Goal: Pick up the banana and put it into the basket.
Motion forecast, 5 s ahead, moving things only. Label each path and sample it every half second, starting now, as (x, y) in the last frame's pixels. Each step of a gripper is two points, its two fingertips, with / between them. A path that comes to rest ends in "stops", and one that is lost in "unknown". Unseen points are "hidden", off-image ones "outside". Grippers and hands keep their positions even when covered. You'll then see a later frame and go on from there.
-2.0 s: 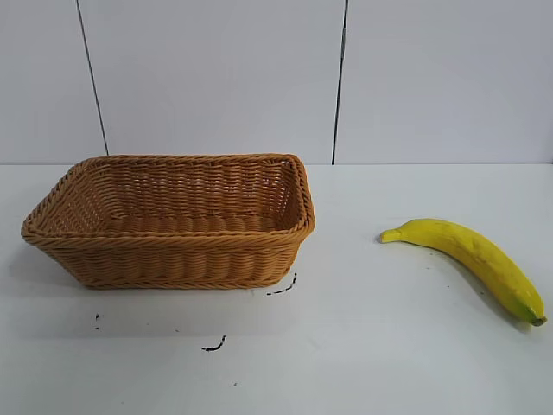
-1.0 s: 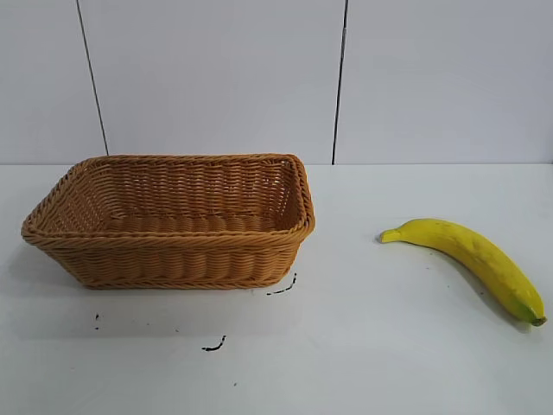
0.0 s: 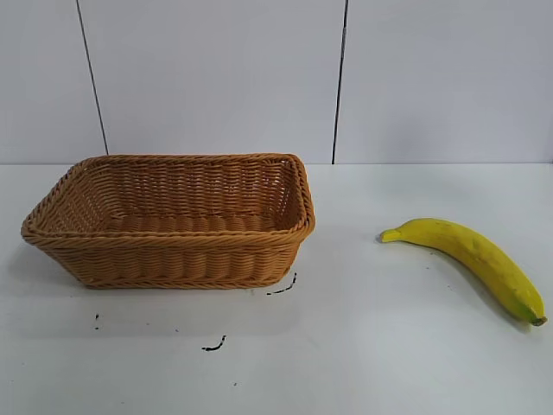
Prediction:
yellow banana: (474, 256) (474, 256) (474, 256) (474, 256) (474, 256) (474, 256) (477, 256) (488, 176) (456, 95) (347, 89) (203, 67)
black robot gripper: outside (513, 145)/(551, 139) (480, 169)/(551, 162) (470, 186)/(547, 181) (456, 243)/(529, 239) (449, 263)/(522, 261) (467, 272)/(512, 263) (484, 193)/(524, 183) (449, 112)/(493, 99) (341, 109)/(376, 88) (210, 94)/(237, 76)

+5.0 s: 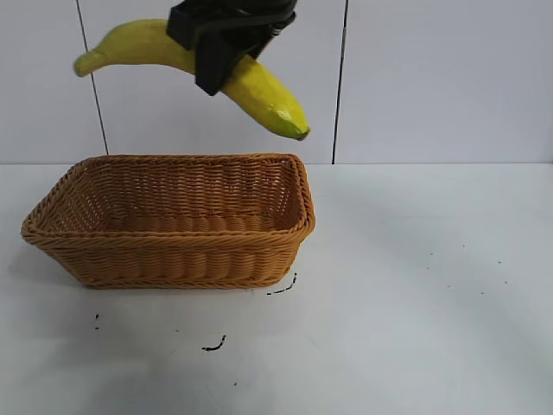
yellow banana: (203, 67) (178, 150) (190, 169) (196, 210) (198, 224) stops
black robot gripper: (210, 94)/(237, 76) (152, 166)/(190, 168) (159, 185)/(199, 185) (159, 175)/(193, 185) (175, 113)/(243, 109) (271, 85)/(352, 82) (416, 82)/(488, 85) (484, 102)/(523, 103) (541, 118)/(551, 118) outside outside

